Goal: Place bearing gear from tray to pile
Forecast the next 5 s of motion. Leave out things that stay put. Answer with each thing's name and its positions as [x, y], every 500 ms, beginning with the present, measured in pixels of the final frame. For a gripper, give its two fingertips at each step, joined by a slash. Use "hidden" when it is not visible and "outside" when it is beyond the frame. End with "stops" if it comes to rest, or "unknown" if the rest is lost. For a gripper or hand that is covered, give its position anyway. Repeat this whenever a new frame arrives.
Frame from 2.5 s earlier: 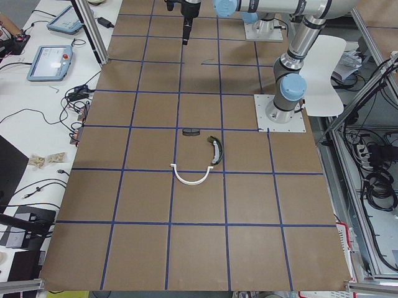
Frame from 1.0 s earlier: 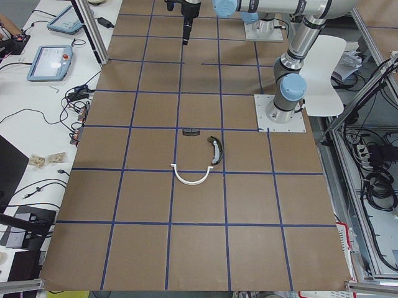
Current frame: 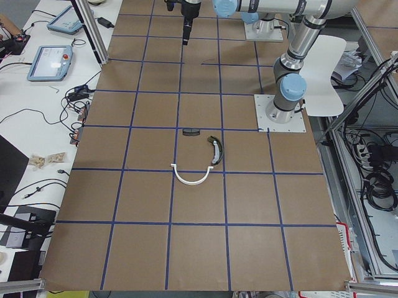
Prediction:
small black bearing gear: hidden hidden hidden hidden hidden [180, 43] [185, 53] [191, 66] [194, 71] stops
robot's left gripper: [185, 45]/[187, 33] [185, 45]/[187, 33] [185, 45]/[187, 33] [185, 46]/[187, 34] [185, 46]/[187, 34] [185, 46]/[187, 34] [185, 46]/[187, 34] [186, 47]/[188, 35] [188, 58]/[189, 46] [190, 74]/[190, 63] [195, 73]/[194, 62]
robot's right gripper: outside outside outside outside [173, 14]/[174, 12] [179, 40]/[180, 38] [187, 59]/[188, 57] [195, 69]/[195, 66] [189, 66]/[190, 59] [175, 34]/[175, 27] [175, 9]/[173, 2]

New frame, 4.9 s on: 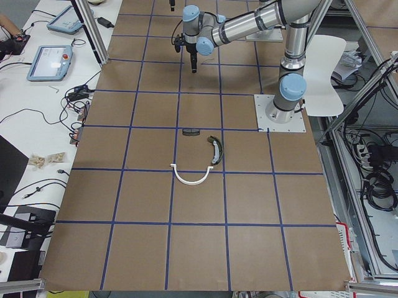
small black bearing gear: [194, 71] [194, 73] [195, 75] [195, 76] [194, 74] [192, 73] [187, 83] [181, 97] [180, 121] [181, 136] [184, 142]
robot's left gripper: [195, 73]/[195, 62] [195, 75]/[196, 65] [197, 78]/[197, 68] [195, 78]/[195, 68] [195, 77]/[194, 71] [193, 75]/[193, 71] [187, 76]/[187, 73] [182, 95]/[181, 91] [183, 122]/[183, 118] [186, 139]/[187, 134] [185, 145]/[187, 136]
robot's right gripper: [174, 11]/[173, 4] outside outside outside outside outside outside outside outside outside outside

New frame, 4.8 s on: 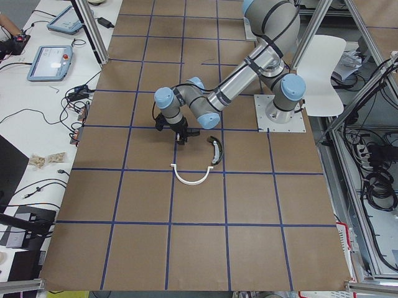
small black bearing gear: hidden hidden [180, 27] hidden hidden hidden [191, 73] [191, 75] stops
robot's left gripper: [186, 143]/[187, 138] [183, 146]/[186, 132] [183, 136]/[185, 122] [186, 117]/[186, 103] [187, 98]/[186, 85] [188, 93]/[186, 81] [188, 81]/[185, 70] [189, 75]/[186, 65] [191, 77]/[189, 67] [191, 79]/[190, 69] [191, 78]/[191, 73]
robot's right gripper: outside [179, 7]/[178, 6] [183, 31]/[183, 30] [191, 52]/[190, 51] [193, 64]/[193, 63] [193, 66]/[189, 60] [183, 46]/[182, 39] [182, 18]/[184, 12] outside outside outside

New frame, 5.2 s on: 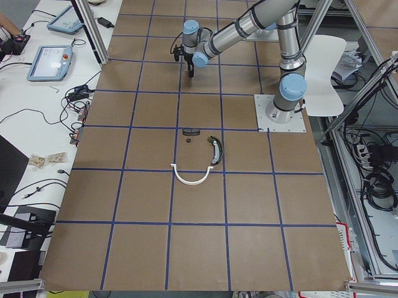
small black bearing gear: [191, 76] [185, 92] [179, 108] [178, 137] [181, 149] [183, 149] [184, 147] stops
robot's left gripper: [191, 78]/[190, 74] [186, 82]/[185, 78] [181, 108]/[181, 104] [182, 135]/[183, 130] [184, 148]/[185, 143] [184, 149]/[185, 143] [183, 142]/[186, 127] [184, 108]/[185, 94] [187, 71]/[186, 58] [187, 51]/[187, 39] [184, 48]/[186, 37]

